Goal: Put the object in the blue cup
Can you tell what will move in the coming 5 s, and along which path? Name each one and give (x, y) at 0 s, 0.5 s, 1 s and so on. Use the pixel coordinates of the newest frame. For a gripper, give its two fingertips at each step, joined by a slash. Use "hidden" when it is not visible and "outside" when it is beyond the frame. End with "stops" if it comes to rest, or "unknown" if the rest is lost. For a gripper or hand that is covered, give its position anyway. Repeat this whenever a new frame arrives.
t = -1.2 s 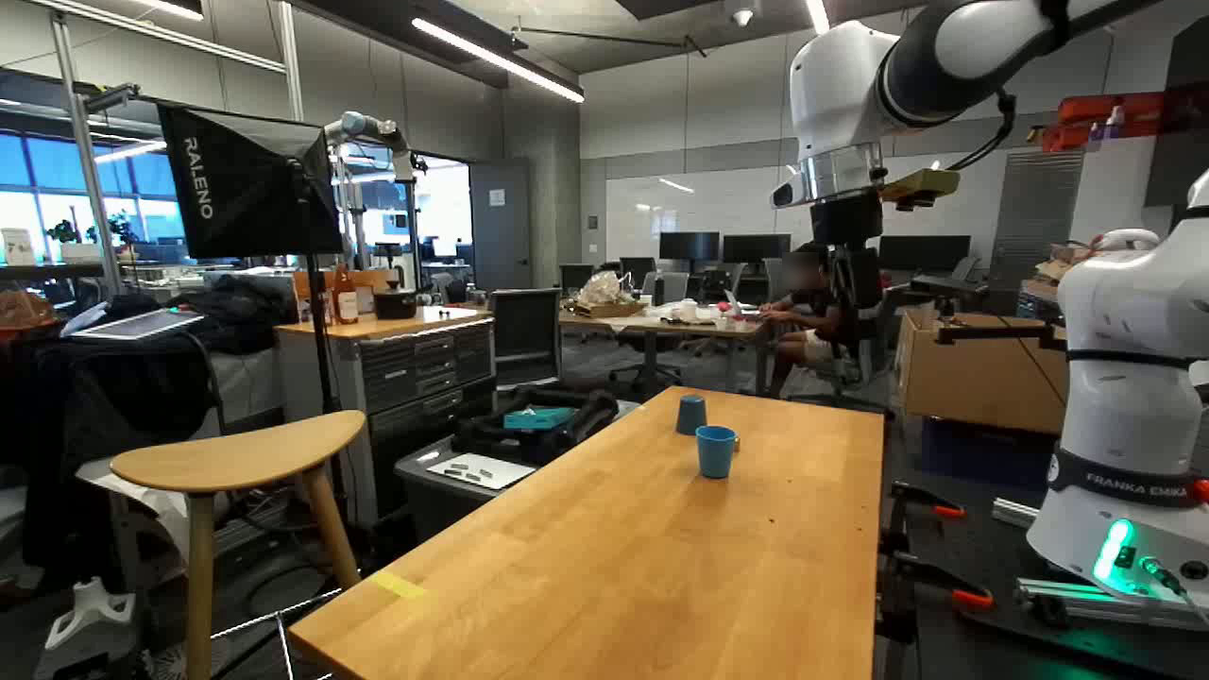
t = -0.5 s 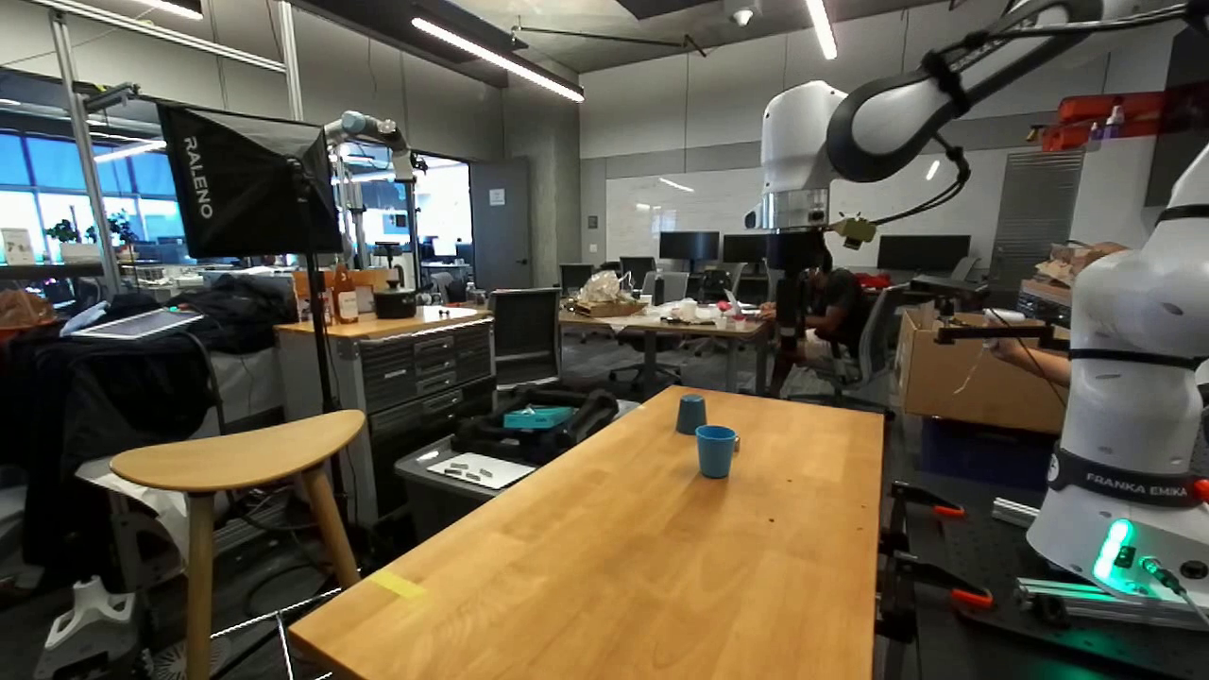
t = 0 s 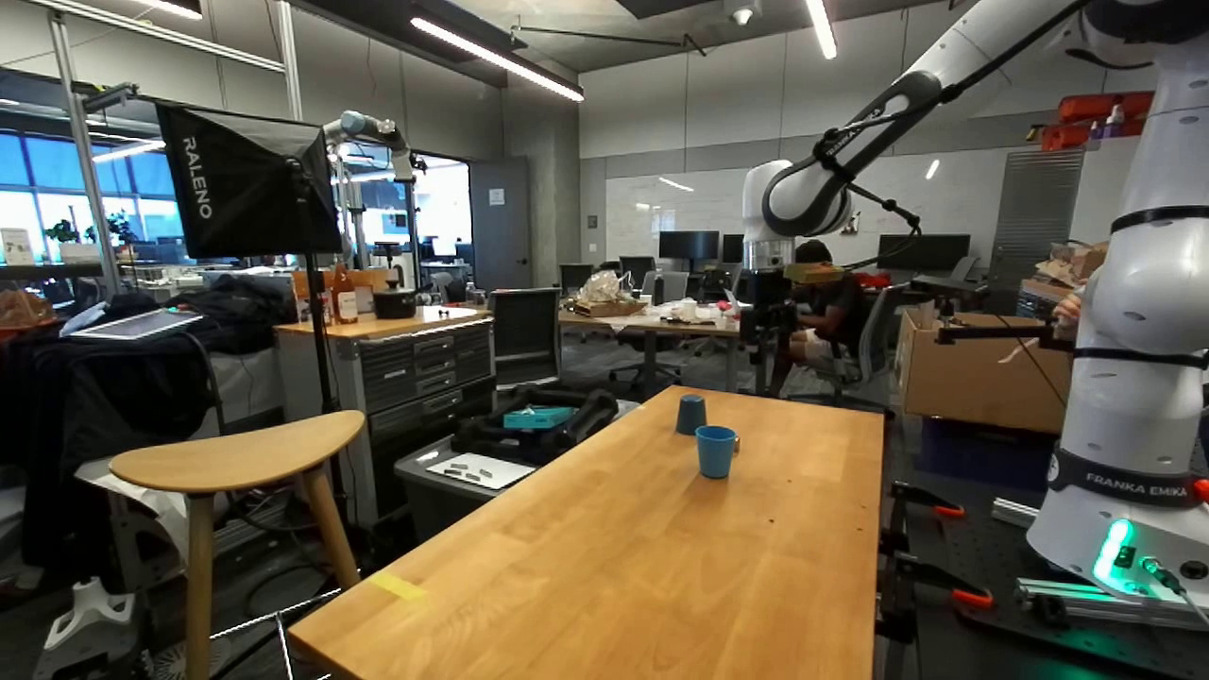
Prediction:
small orange object: (733, 446) (733, 446) (733, 446) hidden hidden hidden hidden (720, 399) hidden hidden hidden
gripper: (782, 356)/(758, 365) (775, 384)/(743, 394) (756, 405)/(719, 413) (749, 422)/(711, 428) (749, 444)/(712, 450) (732, 447)/(715, 450) (730, 442)/(718, 445) (730, 397)/(717, 399) (729, 403)/(716, 405) (729, 433)/(716, 436) (709, 426)/(689, 429)

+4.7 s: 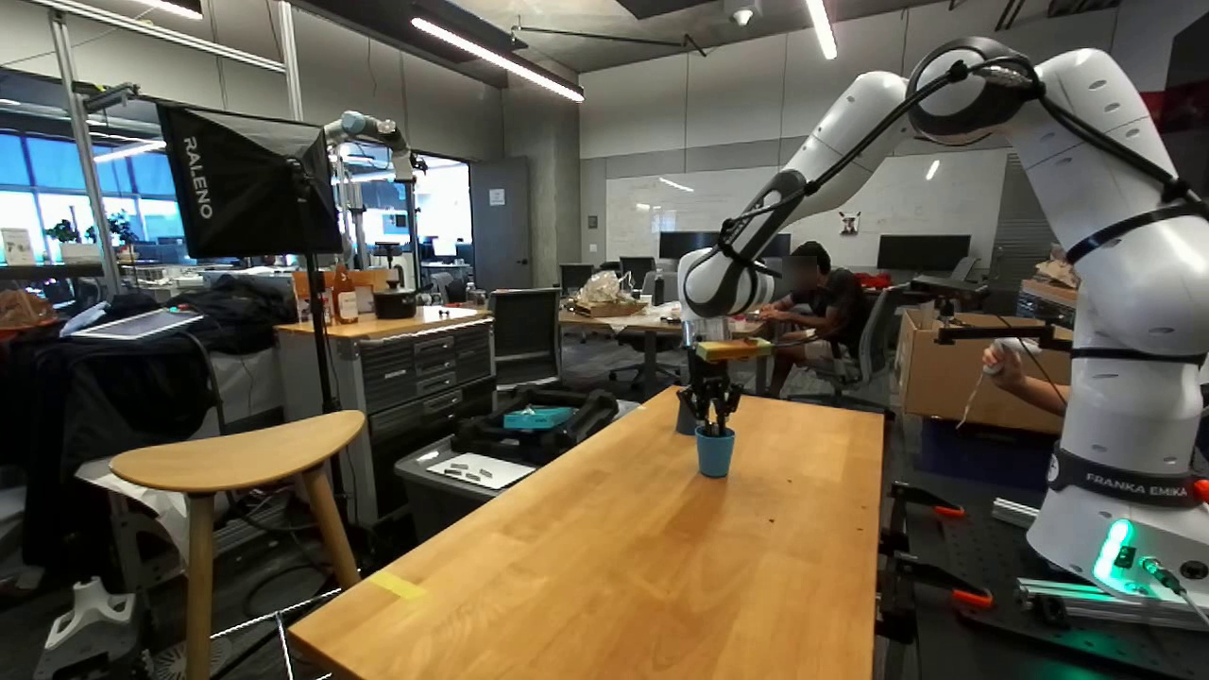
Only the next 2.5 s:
gripper: (722, 435)/(709, 438) (687, 421)/(674, 423) (662, 430)/(660, 430) (711, 363)/(696, 365) (752, 304)/(728, 315) (756, 284)/(732, 295)

